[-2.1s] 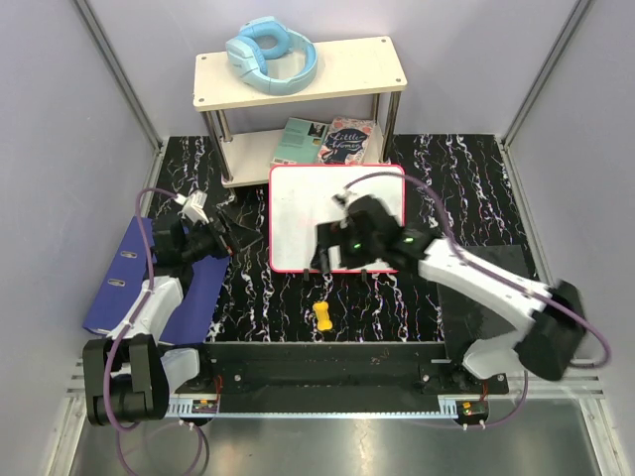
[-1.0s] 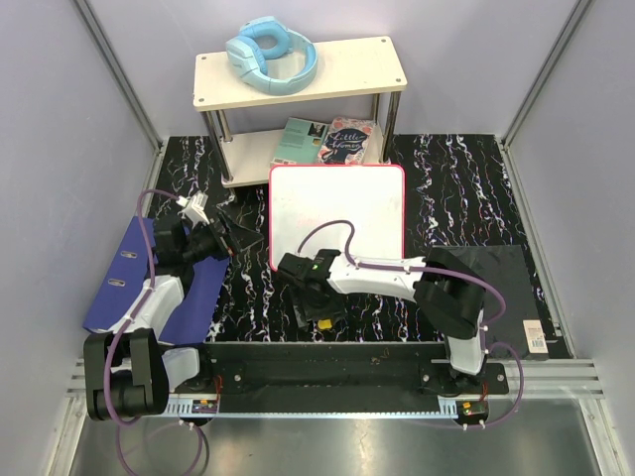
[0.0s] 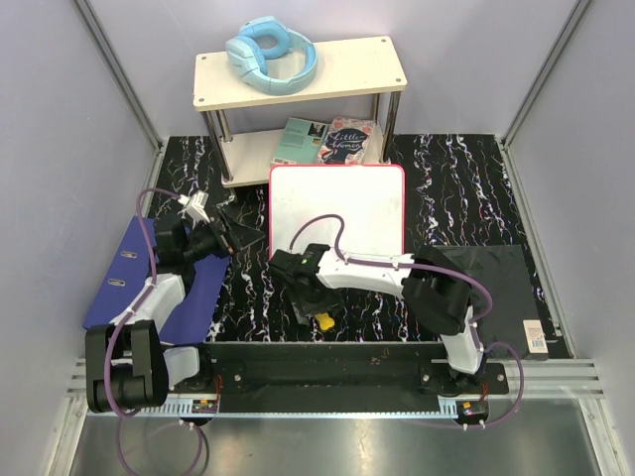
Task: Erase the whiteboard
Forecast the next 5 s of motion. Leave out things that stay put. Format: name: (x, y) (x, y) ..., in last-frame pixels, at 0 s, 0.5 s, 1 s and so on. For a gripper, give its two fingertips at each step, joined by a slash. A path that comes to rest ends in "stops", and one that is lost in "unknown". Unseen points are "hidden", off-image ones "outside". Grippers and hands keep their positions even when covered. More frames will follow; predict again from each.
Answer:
yellow bone-shaped eraser: (321, 316) (320, 316) (322, 309) (333, 247) (350, 215) (373, 215) hidden hidden hidden hidden hidden
robot's left gripper: (249, 239)/(263, 233) (250, 240)/(263, 233) (249, 240)/(262, 233) (252, 221)/(262, 211) (278, 227)/(285, 222) (285, 226)/(285, 226) (286, 227)/(286, 227) stops
robot's right gripper: (310, 322)/(332, 313) (318, 320)/(326, 317) (321, 316)/(323, 315) (340, 237)/(343, 237) (354, 210)/(357, 210) (373, 216)/(376, 216) (396, 217)/(399, 217) (378, 220)/(380, 220) (313, 218)/(315, 217) (322, 218)/(325, 217) (381, 208)/(383, 208)

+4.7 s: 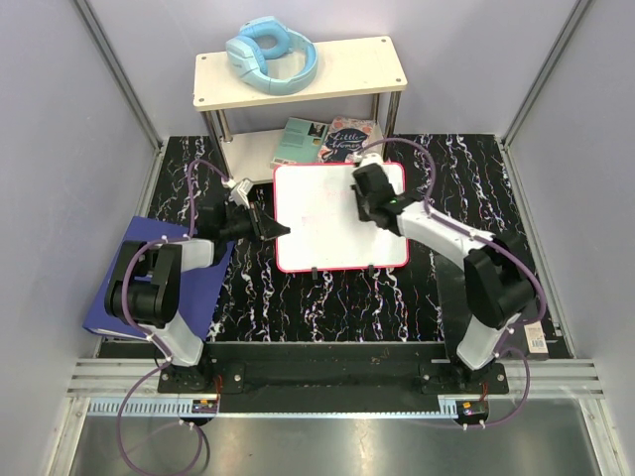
yellow bone-shaped eraser: hidden hidden hidden hidden (298, 216) (314, 208) (336, 197) (331, 197) (314, 198) (307, 193) hidden
robot's right gripper: (366, 209)/(369, 208) (381, 209)/(383, 208) (380, 213)/(383, 212) (324, 214)/(326, 213) (302, 217)/(304, 215) (289, 209)/(291, 207) (333, 197)/(336, 197) (363, 198)/(366, 197) (295, 202)/(297, 201) (303, 193)/(306, 192) (355, 187)/(357, 187)

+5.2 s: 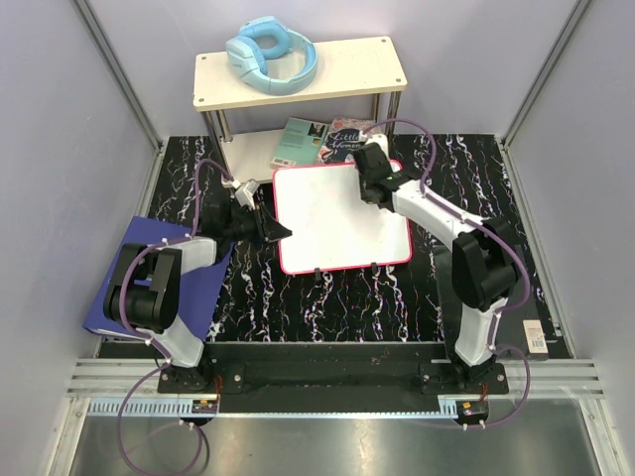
yellow bone-shaped eraser: hidden (375, 188) (314, 186) (297, 193) hidden hidden hidden hidden hidden hidden hidden
robot's right gripper: (373, 191)/(376, 191) (374, 189)/(376, 189) (312, 186)/(314, 185) (296, 195)/(298, 193) (304, 232)/(306, 231) (338, 219)/(340, 218) (330, 219)/(332, 218) (321, 232)/(323, 231) (397, 204)/(400, 203) (398, 220)/(401, 219) (373, 240)/(375, 239)

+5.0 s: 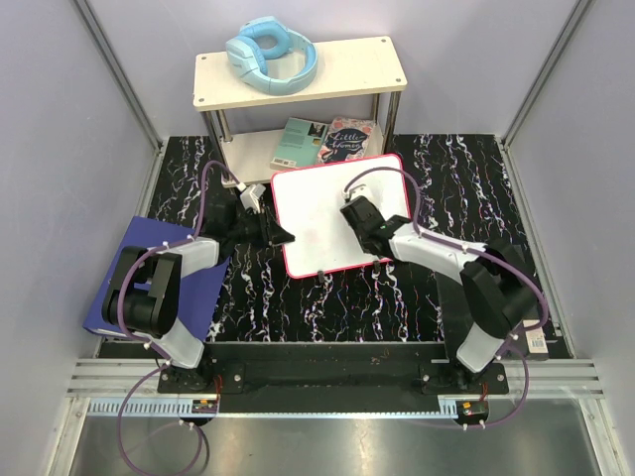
robot's right gripper: (373, 240)/(375, 239) (315, 243)/(317, 241) (309, 244)/(311, 242) (348, 223)/(351, 222) (382, 228)/(385, 227) (363, 245)/(365, 243) (311, 250)/(312, 248) (300, 250)/(301, 248) (362, 214)/(364, 213) (308, 245)/(310, 243) (304, 235)/(306, 233)

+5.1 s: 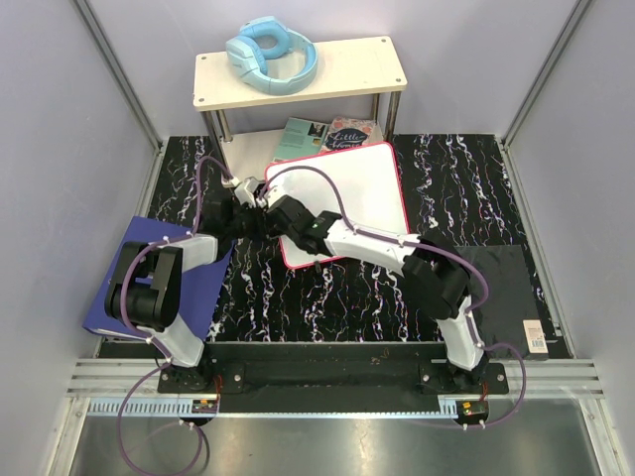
yellow bone-shaped eraser: hidden hidden hidden hidden (310, 220) hidden hidden hidden hidden (385, 214) (371, 227)
robot's right gripper: (307, 229)/(309, 227) (305, 199)/(307, 198) (297, 186)/(300, 185) (310, 246)/(311, 244) (315, 206)/(317, 204) (299, 188)/(301, 186) (293, 224)/(294, 222) (303, 189)/(305, 187) (364, 198)/(366, 198) (394, 212)/(397, 211) (372, 228)/(375, 227)

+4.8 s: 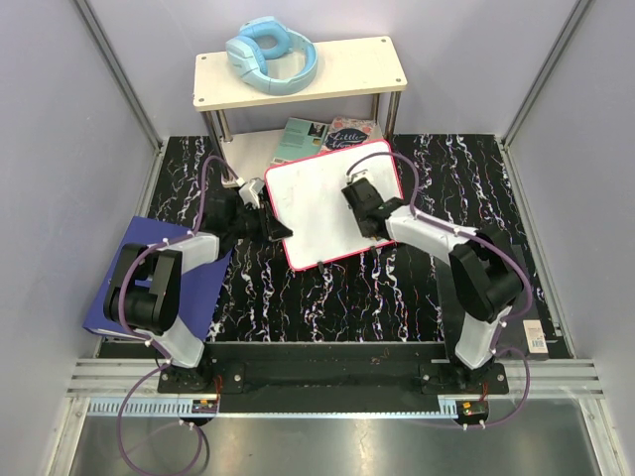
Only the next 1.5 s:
yellow bone-shaped eraser: (371, 227) hidden hidden (411, 282)
robot's left gripper: (288, 233)/(291, 233) (286, 234)/(290, 234) (274, 237)/(287, 237) (249, 229)/(275, 230)
robot's right gripper: (374, 226)/(377, 225) (375, 217)/(378, 217) (387, 228)/(390, 227) (392, 263)/(410, 263)

